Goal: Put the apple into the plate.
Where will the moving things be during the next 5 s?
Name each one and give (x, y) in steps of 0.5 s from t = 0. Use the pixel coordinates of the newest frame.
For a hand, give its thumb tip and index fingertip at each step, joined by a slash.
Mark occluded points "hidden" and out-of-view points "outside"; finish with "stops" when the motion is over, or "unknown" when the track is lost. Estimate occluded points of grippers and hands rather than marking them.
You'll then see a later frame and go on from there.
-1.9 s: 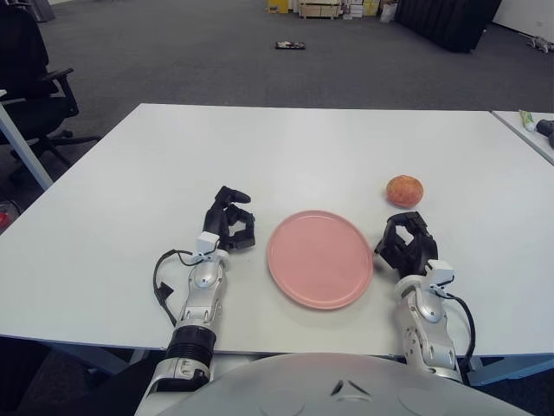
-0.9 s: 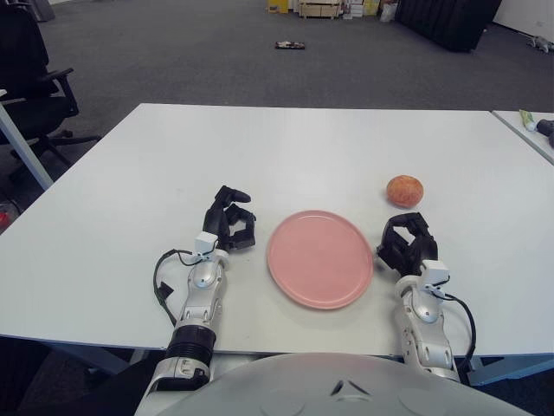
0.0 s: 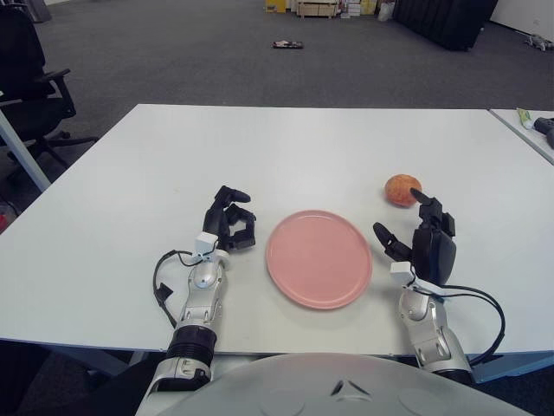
right robot hand: (375, 224)/(411, 189) (379, 219)/(434, 171) (377, 204)/(431, 153) (377, 191)/(427, 141) (374, 191)/(418, 146) (376, 193)/(415, 154) (378, 195)/(413, 164) (380, 194)/(411, 170) (381, 194)/(407, 174) (383, 194)/(405, 174) (386, 191)/(408, 172)

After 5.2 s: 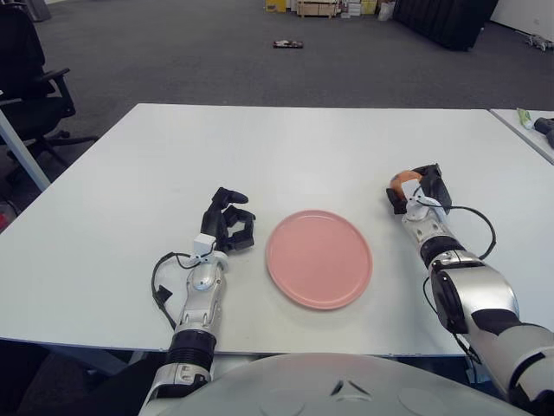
red apple: (407, 186) (407, 182) (409, 179) (394, 175) (374, 168) (353, 192) (343, 221) (332, 240) stops
right robot hand: (388, 189)/(409, 171) (391, 179)/(411, 169) (395, 174)/(413, 167) (384, 176)/(396, 159) (367, 182)/(366, 145) (348, 218)/(338, 166) (344, 249)/(321, 199) (334, 267)/(311, 223) (334, 263)/(315, 219) (332, 263)/(316, 218) (328, 265)/(314, 219)

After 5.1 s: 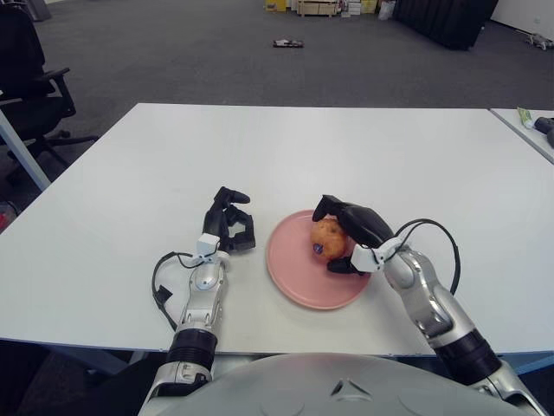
red apple: (330, 239) (324, 246) (318, 252) (315, 250) (320, 250) (322, 251) (320, 250) stops
right robot hand: (327, 266)/(313, 219) (326, 264)/(309, 202) (324, 262)/(305, 185) (338, 236)/(330, 163) (362, 202)/(362, 162) (373, 196)/(373, 177) (375, 204)/(376, 192) (377, 212)/(379, 207) (378, 214)/(381, 211) (379, 211)/(383, 208) (381, 211)/(385, 208)

